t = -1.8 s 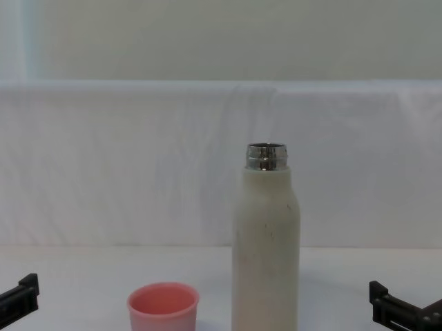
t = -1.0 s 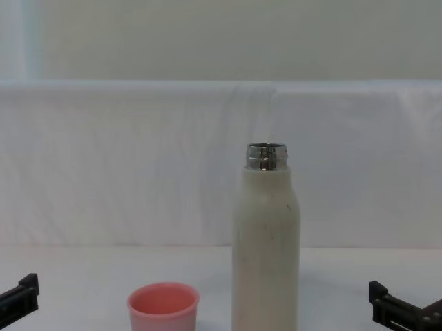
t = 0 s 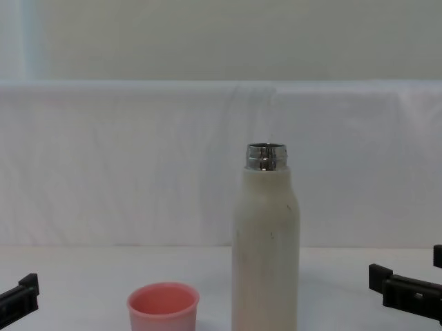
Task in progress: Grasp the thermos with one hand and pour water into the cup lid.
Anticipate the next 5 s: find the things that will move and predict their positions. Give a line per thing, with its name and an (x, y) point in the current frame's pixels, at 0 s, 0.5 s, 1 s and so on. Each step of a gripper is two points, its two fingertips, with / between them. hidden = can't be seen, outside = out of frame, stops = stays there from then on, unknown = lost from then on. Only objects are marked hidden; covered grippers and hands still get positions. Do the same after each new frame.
robot's right gripper: (369, 266)/(432, 251) (330, 275)/(386, 258) (284, 266)/(339, 250) (270, 251)/(324, 240) (257, 248)/(311, 237) (250, 247)/(303, 237) (243, 244)/(296, 234) (238, 240)/(291, 231) (233, 239)/(285, 230) (227, 238)/(280, 230) (223, 243)/(276, 234)

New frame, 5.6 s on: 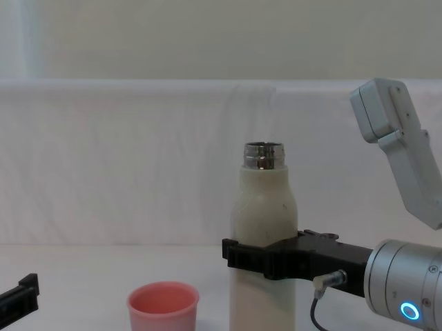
cream thermos bottle: (264, 252) (264, 252) (276, 243) (282, 240) (289, 238) (291, 237) (279, 250) (271, 257) (269, 259) (268, 261) (265, 261)
robot's right gripper: (224, 242)/(274, 234) (223, 242)/(274, 234) (236, 231)/(287, 220) (261, 218)/(313, 198) (258, 228)/(306, 192) (249, 247)/(289, 197) (245, 261)/(278, 205) (238, 269)/(265, 210) (237, 275)/(261, 214) (239, 281)/(259, 219) (238, 285)/(255, 222)

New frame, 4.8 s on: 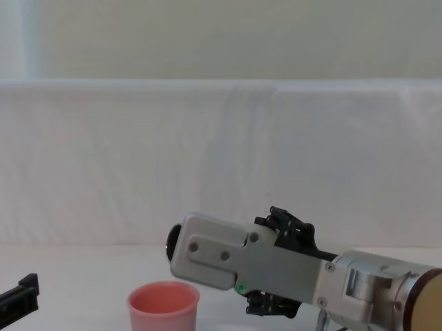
cream thermos bottle: (267, 263) (264, 258) (264, 255) (264, 253) (265, 251) (261, 250) (261, 251) (264, 248) (264, 245) stops
robot's right gripper: (239, 284)/(258, 222) (236, 284)/(251, 221) (237, 280)/(248, 217) (242, 279)/(252, 216) (241, 276)/(249, 213) (238, 276)/(245, 213) (239, 277)/(244, 214) (242, 274)/(246, 211) stops

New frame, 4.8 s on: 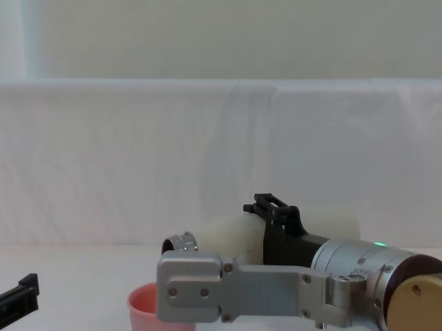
cream thermos bottle: (264, 243) (264, 243) (264, 243) (266, 242) (268, 240) (290, 231) (324, 217) (328, 217) (305, 226) (283, 236) (274, 242)
robot's right gripper: (243, 271)/(246, 208) (243, 271)/(246, 208) (243, 271)/(246, 209) (244, 271)/(247, 209) (241, 267)/(251, 204) (253, 243)/(282, 183) (283, 225)/(325, 173) (291, 212)/(342, 178) (261, 217)/(314, 201) (239, 222)/(292, 215) (233, 230)/(286, 223)

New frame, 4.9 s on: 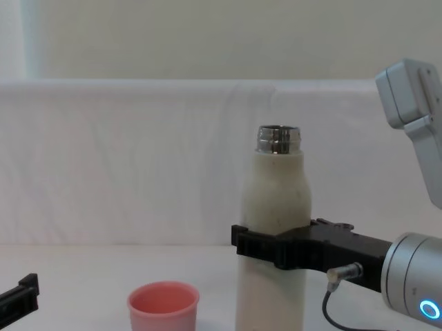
cream thermos bottle: (274, 241) (272, 245) (271, 249) (270, 251) (269, 252) (270, 253) (273, 253) stops
robot's right gripper: (234, 228)/(287, 221) (232, 234)/(285, 227) (230, 239)/(283, 232) (228, 246)/(281, 238) (228, 246)/(282, 237) (228, 245)/(282, 237) (228, 245)/(282, 237) (243, 247)/(297, 238) (245, 246)/(299, 237) (270, 256)/(326, 244) (298, 292)/(357, 275)

